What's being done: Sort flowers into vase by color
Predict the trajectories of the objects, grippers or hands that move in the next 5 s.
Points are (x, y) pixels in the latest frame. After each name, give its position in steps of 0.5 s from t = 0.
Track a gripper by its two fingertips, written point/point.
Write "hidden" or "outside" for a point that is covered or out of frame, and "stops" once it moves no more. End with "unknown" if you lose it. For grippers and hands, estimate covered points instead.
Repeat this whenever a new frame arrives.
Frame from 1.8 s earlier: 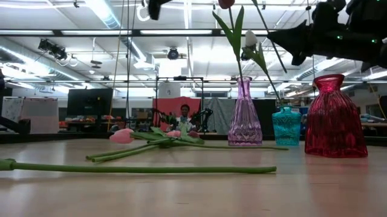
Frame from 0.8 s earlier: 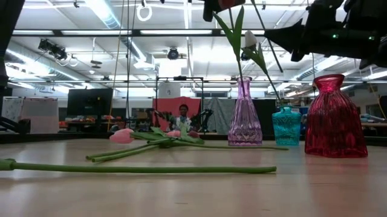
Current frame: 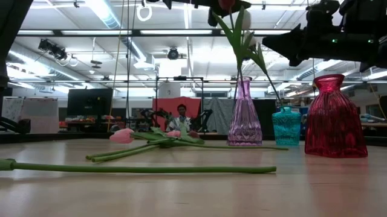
white tulip: (241, 57) (248, 78) (260, 130) (262, 140) stops
robot's left gripper: (250, 4)/outside outside (196, 32)/(196, 25) (187, 80)/(188, 79) (200, 116)/(198, 117) (202, 123)/(200, 123) (204, 117)/(204, 119) (192, 102)/(193, 103) (181, 104)/(181, 106) stops
robot's right gripper: (262, 41)/(261, 43) (260, 57)/(260, 60) (259, 77)/(258, 79) (262, 52)/(262, 55) (272, 34)/(270, 38) (279, 54)/(277, 58) (287, 103)/(287, 106) (274, 113)/(276, 114) (288, 128)/(291, 130) (287, 102)/(291, 105) (301, 127)/(304, 132)

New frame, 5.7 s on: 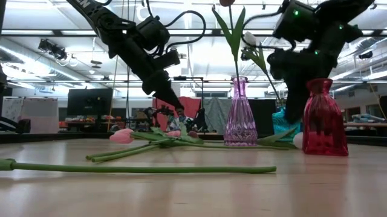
white tulip: (266, 140) (266, 140) (266, 140) (268, 140) (276, 140) (292, 139) (319, 137) (338, 131) (345, 129) (342, 136) (339, 143)
red glass vase: (324, 118) (324, 118) (325, 118) (325, 117) (302, 118) (287, 119) stops
robot's left gripper: (180, 105)/(180, 107) (177, 108)/(177, 110) stops
robot's right gripper: (286, 120)/(290, 124) (293, 96)/(293, 101) (300, 117)/(298, 122) (288, 115)/(287, 120) (288, 133)/(290, 133) (299, 149)/(299, 147) (332, 148)/(330, 146) outside outside/(386, 128) (328, 137)/(331, 136) (314, 149)/(317, 147)

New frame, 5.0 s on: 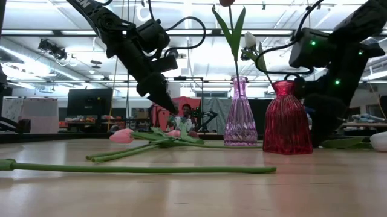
white tulip: (339, 143) (325, 94) (311, 46) (282, 21) (271, 18) (264, 12) (265, 6) hidden hidden hidden hidden
robot's left gripper: (175, 110)/(175, 112) (174, 76)/(174, 76) (182, 26)/(183, 25) (195, 9)/(195, 14) outside/(208, 4) (222, 0)/(219, 10) (221, 6)/(221, 7) outside outside outside outside
robot's right gripper: (314, 149)/(317, 147) (330, 137)/(330, 137) (299, 48)/(299, 48) (271, 20)/(271, 21) (261, 17)/(262, 18) (253, 11)/(253, 12) (252, 8)/(252, 11) outside outside outside outside

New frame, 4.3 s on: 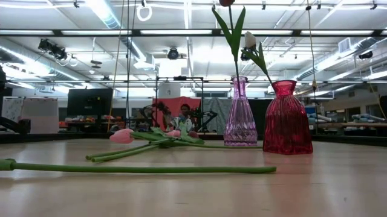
white tulip: hidden hidden hidden (268, 6) (279, 28) (282, 46) (288, 68) stops
robot's left gripper: outside outside outside outside (184, 27)/(186, 24) (169, 67)/(171, 64) (153, 93)/(156, 88) (143, 116)/(147, 111) (171, 115)/(175, 112) (173, 143)/(180, 143) (183, 128)/(190, 126)
robot's right gripper: outside outside outside outside (274, 26)/(274, 26) (272, 45)/(272, 45) (285, 69)/(286, 70) (305, 63)/(307, 66) (314, 70)/(315, 73) (318, 65)/(317, 68) (316, 66)/(316, 68)

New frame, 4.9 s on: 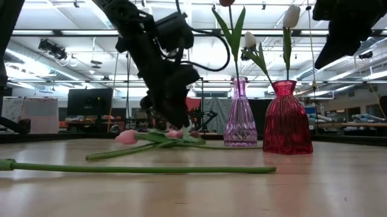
dark red tulip: (155, 143) (165, 121) (175, 100) (186, 75) (198, 39) (210, 2) (220, 2) (221, 2) (221, 2) (218, 2) (249, 2)
pink tulip: (195, 142) (190, 142) (185, 142) (181, 142) stops
pink tulip: (143, 143) (137, 143) (131, 143) (126, 143) stops
pale pink tulip: (163, 137) (160, 126) (158, 115) (153, 109) (138, 124) (124, 140) stops
robot's left gripper: (181, 128)/(188, 126) (180, 142)/(187, 141) (181, 136)/(182, 136) (190, 64)/(191, 64) (207, 10)/(207, 10) outside outside outside outside outside outside
robot's right gripper: (317, 66)/(317, 68) (315, 65)/(314, 68) (318, 60)/(317, 63) (316, 53)/(315, 57) (298, 31)/(296, 36) outside outside outside outside outside outside

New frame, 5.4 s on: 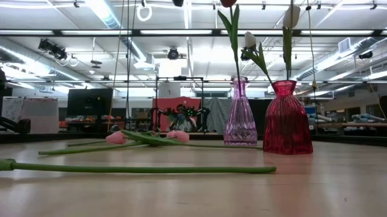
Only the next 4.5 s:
dark red tulip: (292, 3) hidden (253, 6) (253, 13) (251, 24) (249, 35) (249, 36) (246, 42) (244, 50) (244, 51)
robot's left gripper: outside (194, 11)/(194, 4) (185, 42)/(186, 34) (178, 60)/(180, 53) (170, 77)/(171, 71) (151, 97)/(155, 93) (135, 108)/(141, 107) (139, 105)/(144, 104) (133, 109)/(138, 108) (128, 129)/(134, 130)
robot's right gripper: outside outside outside outside outside (240, 10)/(240, 11) outside/(245, 2) (237, 6)/(238, 20) outside/(251, 12) outside

